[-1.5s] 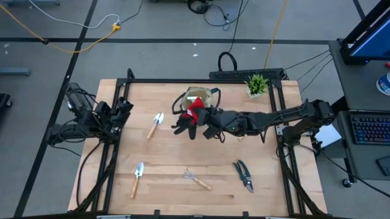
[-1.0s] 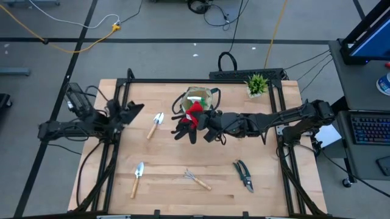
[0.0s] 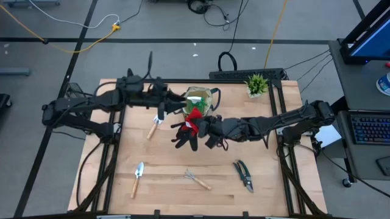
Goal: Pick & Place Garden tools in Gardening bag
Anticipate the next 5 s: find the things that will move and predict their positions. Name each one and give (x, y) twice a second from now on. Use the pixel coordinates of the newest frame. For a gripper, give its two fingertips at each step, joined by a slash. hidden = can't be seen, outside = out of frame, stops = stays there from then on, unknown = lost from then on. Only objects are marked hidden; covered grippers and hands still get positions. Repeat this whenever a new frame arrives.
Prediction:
robot's left gripper: (187, 99)/(187, 104) (195, 109)/(194, 114) (194, 104)/(193, 111) (194, 107)/(193, 114) (201, 113)/(199, 119) (199, 120)/(195, 124) (201, 118)/(198, 122) (202, 117)/(200, 119) (203, 123)/(202, 124) stops

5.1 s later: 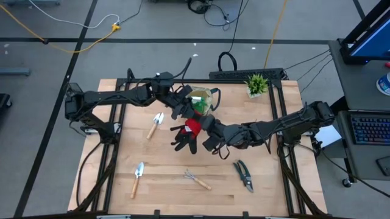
red and black gardening gloves: (188, 134) (185, 117) (183, 100) (185, 92) (193, 98) (193, 99) (194, 98) (196, 95) (198, 98) stops
robot's left gripper: (200, 122)/(199, 122) (192, 114)/(192, 115) (182, 88)/(182, 88) (191, 75)/(191, 76) (200, 84)/(200, 84) (199, 86)/(199, 86) (201, 83)/(201, 83) (200, 80)/(201, 81) (204, 83)/(204, 84) (204, 81)/(204, 81) (204, 85)/(204, 86)
robot's right gripper: (198, 115)/(195, 112) (205, 103)/(203, 100) (211, 92)/(211, 88) (217, 86)/(219, 82) (227, 81)/(227, 81) stops

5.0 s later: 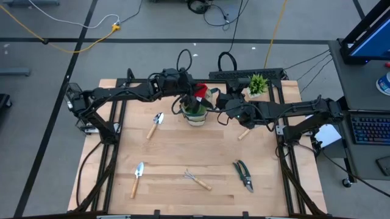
red and black gardening gloves: (197, 98) (195, 98) (194, 98) (193, 102) (193, 103) (193, 105) stops
robot's left gripper: (204, 85)/(204, 86) (204, 86)/(204, 87) (201, 88)/(201, 88) (200, 95)/(200, 95) (203, 94)/(203, 95) (203, 99)/(203, 99) (200, 103)/(201, 103) (200, 103)/(200, 104) (200, 103)/(200, 104) (200, 102)/(201, 104) (200, 100)/(200, 103)

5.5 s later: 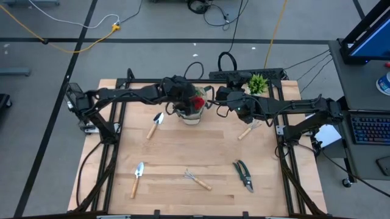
robot's left gripper: (198, 92)/(200, 100) (196, 99)/(198, 105) (196, 103)/(197, 104) (196, 106)/(196, 107) (196, 99)/(197, 102) (187, 93)/(190, 99) (160, 111)/(163, 115) (151, 122)/(155, 125) (145, 128)/(149, 131) (149, 129)/(153, 132) (147, 128)/(154, 133)
robot's right gripper: (228, 75)/(228, 75) (228, 75)/(228, 75) (228, 75)/(228, 75) (228, 75)/(228, 75) (228, 75)/(228, 75) (228, 75)/(228, 75) (226, 82)/(226, 82) (231, 99)/(231, 99) (236, 105)/(236, 105) stops

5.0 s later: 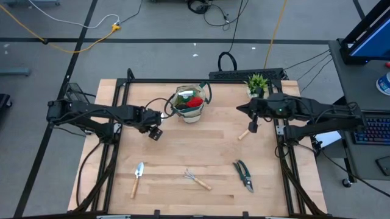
wide trowel with wooden handle: (155, 125) (155, 125) (155, 125) (155, 125) (155, 124) (152, 123) (156, 121) (166, 118) (168, 116) (158, 116) (122, 108)
robot's left gripper: (147, 128)/(154, 133) (148, 131)/(155, 135) (147, 132)/(153, 136) (148, 133)/(149, 134) (147, 133)/(149, 134) (144, 133)/(146, 134) (151, 129)/(153, 130) (157, 130)/(158, 131) (169, 129)/(170, 130) (165, 124)/(163, 125) (136, 124)/(133, 127)

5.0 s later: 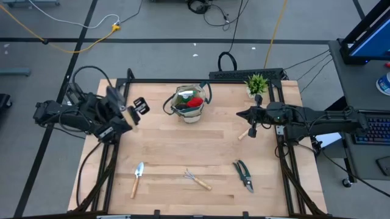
wide trowel with wooden handle: (122, 108) (134, 105) (174, 103) (172, 99) (184, 102) (192, 104) (193, 101) (193, 98) (193, 97) (193, 99) (195, 104)
robot's left gripper: (136, 124)/(133, 127) (148, 122)/(145, 124) (172, 118)/(172, 119) (171, 113)/(171, 114) (176, 110)/(177, 112) (180, 110)/(182, 112) (182, 106)/(183, 109) (179, 102)/(180, 104) (179, 101)/(180, 104) (180, 103)/(181, 106) (186, 109)/(187, 112)
robot's right gripper: (236, 114)/(236, 114) (236, 114)/(236, 114) (236, 114)/(236, 114) (234, 110)/(234, 110) (234, 108)/(234, 108) (235, 100)/(235, 100) (226, 103)/(226, 103) (214, 106)/(214, 106) (202, 111)/(202, 106) (195, 116)/(195, 108) (194, 113)/(193, 106)

